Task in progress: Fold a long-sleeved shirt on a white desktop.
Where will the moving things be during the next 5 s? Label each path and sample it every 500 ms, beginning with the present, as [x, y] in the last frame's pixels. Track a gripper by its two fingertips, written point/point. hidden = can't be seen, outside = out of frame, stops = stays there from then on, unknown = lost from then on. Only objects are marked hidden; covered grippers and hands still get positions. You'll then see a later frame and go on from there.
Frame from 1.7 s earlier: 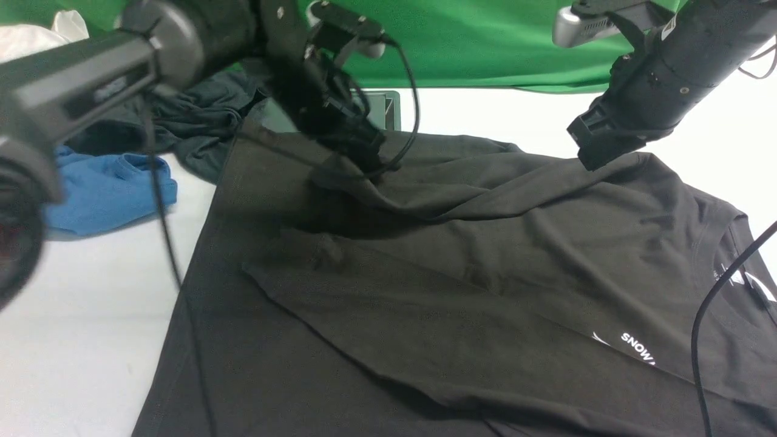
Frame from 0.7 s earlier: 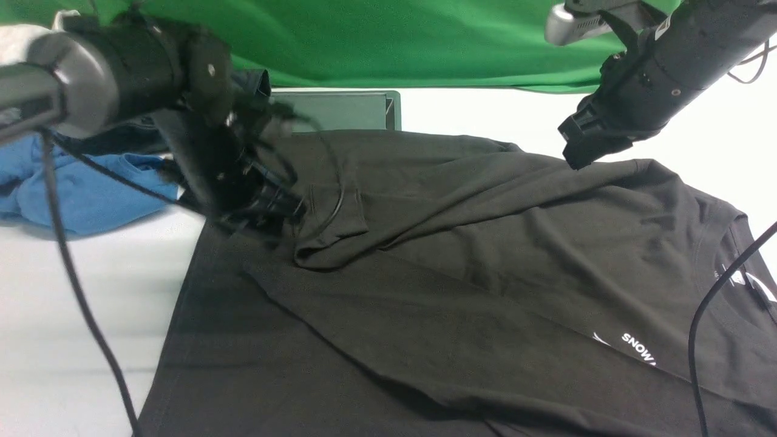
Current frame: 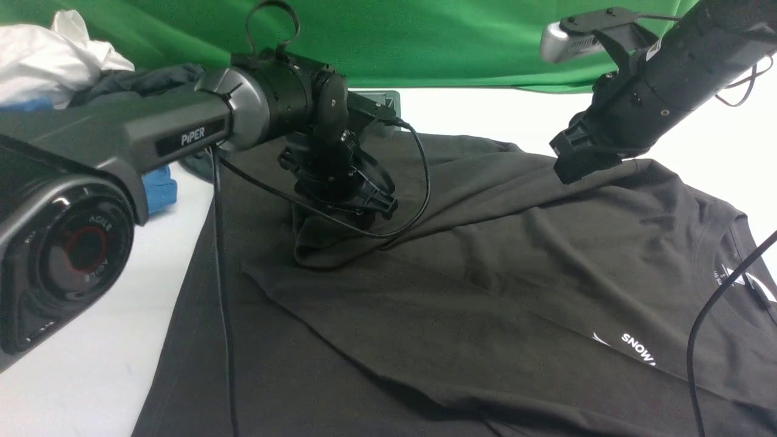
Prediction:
robot's left gripper: [339, 211]/[368, 227] [345, 217]/[349, 219] [311, 189]/[316, 192] [246, 204]/[250, 207] [204, 198]/[228, 207] [225, 186]/[227, 187] [240, 153]/[241, 154] [247, 155]/[248, 156] [246, 153]/[247, 153] [277, 133]/[278, 134] [291, 237]/[292, 238]
robot's right gripper: [562, 172]/[575, 169] [561, 173]/[575, 169] [561, 173]/[576, 169] [559, 174]/[578, 169] [565, 194]/[604, 198] [560, 189]/[595, 201] [559, 169]/[591, 183] [577, 180]/[580, 180] [586, 212]/[598, 215] [566, 160]/[592, 159] [569, 235]/[576, 233]

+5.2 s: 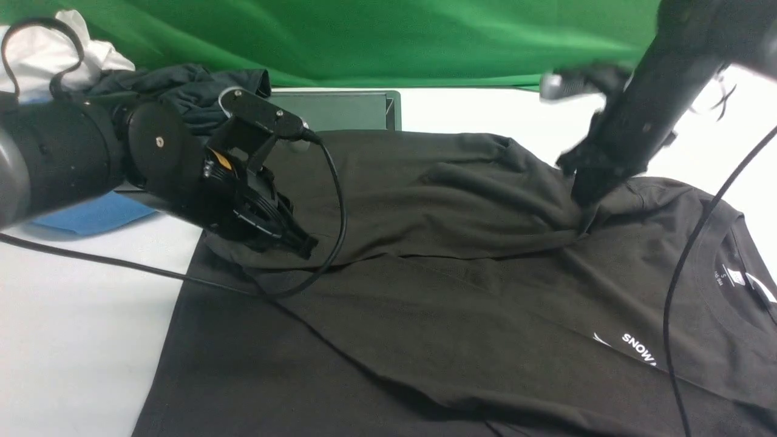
dark grey long-sleeved shirt: [467, 302] [467, 302] [467, 302] [467, 303] [467, 303] [467, 303] [468, 303] [468, 303] [470, 302] [474, 292] [473, 281]
robot's left gripper: [290, 234]/[292, 235] [291, 231]/[292, 232] [294, 232]/[295, 233] [292, 246]/[293, 247] [290, 240]/[292, 241] [291, 235]/[292, 236] [291, 234]/[293, 235] [291, 234]/[293, 235] [291, 234]/[293, 235] [291, 234]/[292, 235] [301, 259]/[302, 261]
robot's right gripper: [578, 202]/[587, 200] [607, 238]/[618, 235] [540, 139]/[573, 129] [637, 199]/[666, 196] [652, 217]/[683, 214] [641, 207]/[671, 204] [645, 219]/[674, 214] [655, 234]/[676, 230] [662, 226]/[667, 225] [657, 181]/[662, 180] [646, 156]/[686, 149]

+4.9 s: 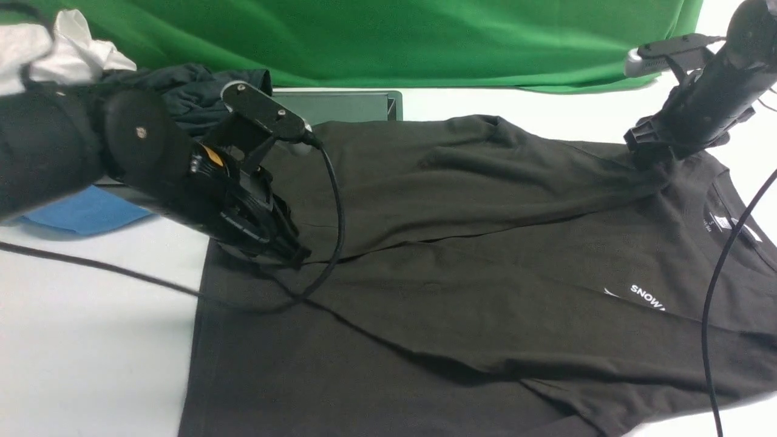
dark grey long-sleeved shirt: [474, 282] [472, 279] [472, 279] [471, 280] [470, 281] [469, 279] [468, 274] [467, 262] [464, 240] [461, 226] [461, 226]
robot's left gripper: [290, 239]/[291, 240] outside outside [236, 426]/[237, 429] [231, 427]/[232, 431] outside [204, 397]/[205, 400] [219, 220]/[221, 222] [231, 161]/[233, 163] [227, 106]/[241, 127] [257, 83]/[258, 84]
robot's right gripper: [641, 165]/[678, 158] [700, 99]/[720, 98] [685, 119]/[711, 116] [772, 263]/outside [749, 383]/outside outside outside [761, 245]/[767, 248] [701, 167]/[709, 171] [674, 101]/[696, 105] [498, 150]/[500, 150]

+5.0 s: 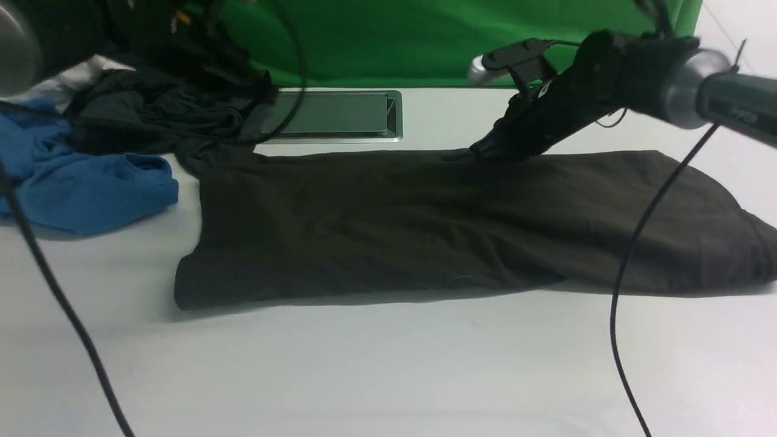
dark grey long-sleeved shirt: [461, 226] [461, 226] [461, 226] [463, 227] [489, 225] [532, 222] [513, 225] [479, 230] [444, 235] stops
robot's left gripper: [257, 83]/[258, 84] [310, 213]/[312, 214] [287, 215]/[288, 216] [287, 215]/[288, 216] [271, 203]/[272, 205] [270, 206]/[272, 207] [270, 207]/[272, 208] [270, 207]/[272, 208] [272, 204]/[274, 205] [306, 211]/[307, 212] [327, 268]/[328, 269]
robot's right gripper: [498, 150]/[500, 150] [701, 110]/[713, 109] [720, 237]/outside [705, 249]/[719, 251] outside [693, 78]/[702, 78] [471, 95]/[478, 95] [356, 158]/[370, 159] [421, 118]/[444, 115] [602, 168]/[604, 167] outside

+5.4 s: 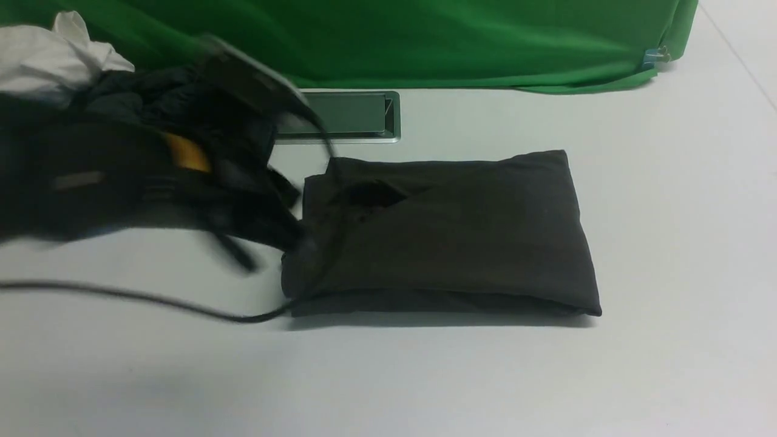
robot's left gripper: [285, 189]/[287, 191] [113, 277]/[116, 279] [145, 357]/[147, 359] [151, 367]/[153, 369] [151, 368]/[153, 369] [150, 367]/[152, 369] [146, 365]/[148, 367] [44, 368]/[46, 368] stops
robot's right gripper: outside outside [770, 350]/outside outside outside outside outside outside stops

